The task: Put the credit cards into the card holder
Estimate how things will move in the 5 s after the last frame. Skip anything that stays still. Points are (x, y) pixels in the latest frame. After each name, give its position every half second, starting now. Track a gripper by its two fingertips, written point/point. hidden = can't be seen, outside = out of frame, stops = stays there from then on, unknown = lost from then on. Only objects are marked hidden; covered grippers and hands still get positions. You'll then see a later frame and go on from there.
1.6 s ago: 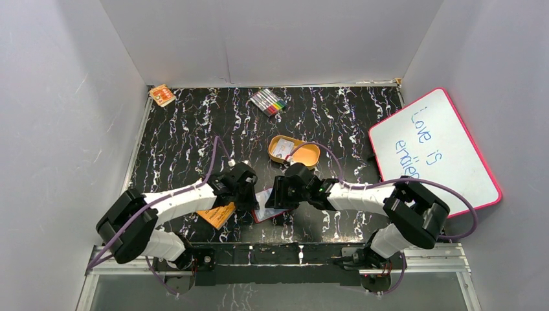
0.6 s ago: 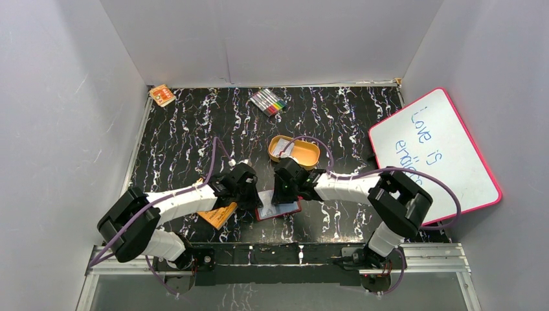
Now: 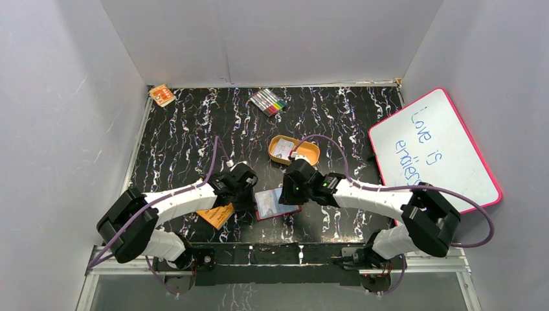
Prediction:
robot's left gripper: (256, 208)/(256, 208) (255, 202)/(265, 200) (250, 205)/(266, 203) (250, 205)/(266, 205) (251, 205)/(263, 205) (253, 205)/(259, 205) (244, 203)/(256, 203) (247, 205)/(259, 205) (249, 206)/(260, 205) (253, 207)/(263, 206) (258, 205)/(262, 204)
robot's right gripper: (279, 201)/(284, 201) (279, 204)/(284, 205) (278, 200)/(286, 200) (279, 197)/(288, 197) (281, 198)/(291, 197) (280, 193)/(291, 192) (283, 191)/(293, 190) (283, 193)/(293, 191) (275, 199)/(283, 198) (268, 206)/(274, 207) (268, 209)/(274, 211)

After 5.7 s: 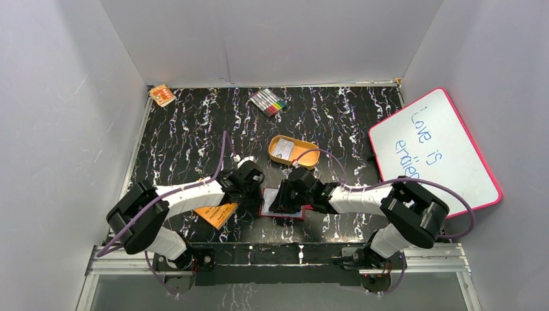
robot's left gripper: (261, 202)/(263, 202) (262, 203)/(262, 203) (256, 202)/(264, 201) (271, 201)/(276, 200) (271, 203)/(272, 202) stops
robot's right gripper: (270, 208)/(275, 209) (275, 201)/(282, 203) (278, 197)/(284, 199) (278, 195)/(285, 198) (277, 196)/(283, 199) (279, 199)/(284, 202) (279, 204)/(283, 206) (282, 205)/(283, 205) (288, 205)/(288, 205) (279, 199)/(287, 200) (275, 200)/(284, 201)

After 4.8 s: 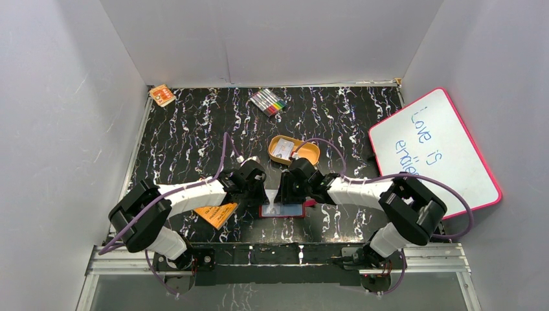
red card holder: (282, 204) (282, 204) (282, 204) (282, 204) (282, 204) (283, 204) (294, 206) (297, 207) (296, 207) (289, 206) (286, 206)
silver credit card: (271, 204) (271, 204) (271, 204) (271, 204) (271, 204) (271, 204) (283, 205) (286, 205) (285, 205) (278, 204) (274, 203)
robot's left gripper: (268, 202)/(268, 202) (268, 202)/(268, 202) (268, 202)/(268, 202) (267, 203)/(267, 203) (267, 203)/(267, 203) (265, 204)/(265, 204) (257, 205)/(261, 205) (254, 196)/(266, 194) (262, 200)/(272, 198) (252, 200)/(263, 198) (240, 199)/(252, 196)
robot's right gripper: (275, 201)/(283, 201) (277, 201)/(282, 202) (281, 203)/(286, 203) (277, 204)/(285, 203) (281, 203)/(284, 202) (286, 203)/(287, 203) (293, 191)/(300, 190) (308, 187)/(320, 189) (308, 206)/(317, 208) (298, 195)/(309, 196) (292, 147)/(310, 153)

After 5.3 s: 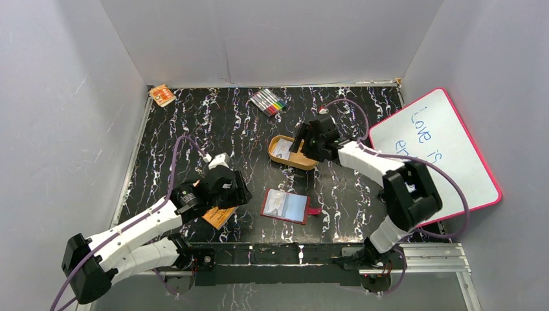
silver credit card: (283, 149) (283, 149) (283, 149) (283, 149) (283, 149) (284, 149) (285, 149) (288, 149) (292, 148) (299, 158) (305, 168)
robot's left gripper: (239, 199)/(251, 196) (236, 200)/(249, 197) (236, 201)/(248, 198) (236, 202)/(248, 198) (236, 202)/(248, 198) (236, 202)/(248, 199) (236, 202)/(248, 199) (236, 202)/(248, 199) (236, 202)/(248, 199) (241, 188)/(254, 186) (261, 195)/(274, 196)
robot's right gripper: (290, 149)/(307, 155) (285, 146)/(297, 152) (287, 149)/(296, 153) (289, 150)/(297, 153) (285, 148)/(295, 153) (288, 151)/(294, 154) (292, 152)/(295, 153) (295, 151)/(296, 152) (298, 147)/(298, 147) (300, 148)/(300, 148) (318, 185)/(318, 185)

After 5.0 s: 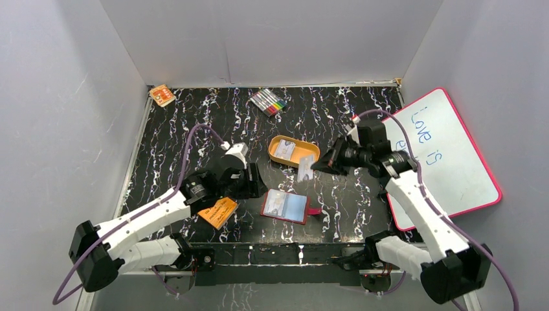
red card holder: (286, 206) (286, 206) (286, 206) (280, 205) (274, 203) stops
silver credit card: (274, 203) (274, 203) (274, 203) (269, 202) (263, 201) stops
silver credit card: (305, 168) (314, 193) (319, 211) (317, 211) (314, 210) (302, 206) (288, 203) (283, 205) (280, 205) (279, 207) (278, 209)
robot's left gripper: (254, 190)/(267, 190) (274, 199)/(286, 200) (285, 202)/(297, 204) (270, 199)/(281, 201) (267, 192)/(274, 193) (254, 196)/(258, 197) (249, 196)/(252, 196) stops
robot's right gripper: (312, 167)/(312, 167) (320, 208)/(320, 208) (323, 209)/(323, 209) (321, 207)/(321, 207) (319, 208)/(319, 208) (304, 205)/(304, 205) (291, 201)/(291, 201) (287, 202)/(287, 202) (285, 202)/(285, 202) (282, 203)/(282, 203) (281, 205)/(281, 205)

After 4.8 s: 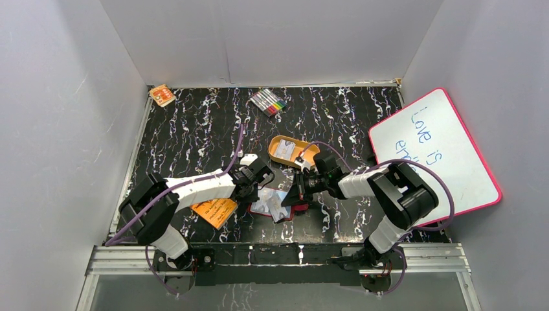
silver credit card: (278, 208) (278, 212) (279, 215) (279, 212) (278, 210) (277, 211) (279, 213) (284, 214) (291, 204) (297, 207) (301, 205)
robot's left gripper: (249, 199)/(251, 199) (249, 199)/(251, 199) (249, 199)/(251, 199) (248, 199)/(250, 199) (249, 197)/(251, 197) (252, 197)/(255, 197) (253, 198)/(255, 198) (252, 197)/(255, 197) (251, 198)/(254, 198) (256, 206)/(258, 206) (252, 194)/(262, 193)
robot's right gripper: (282, 204)/(282, 204) (281, 206)/(281, 206) (285, 211)/(285, 211) (286, 207)/(286, 207) (283, 204)/(283, 204) (283, 207)/(283, 207) (283, 212)/(283, 212) (289, 211)/(289, 211) (299, 206)/(299, 206) (304, 208)/(304, 208) (308, 196)/(308, 196)

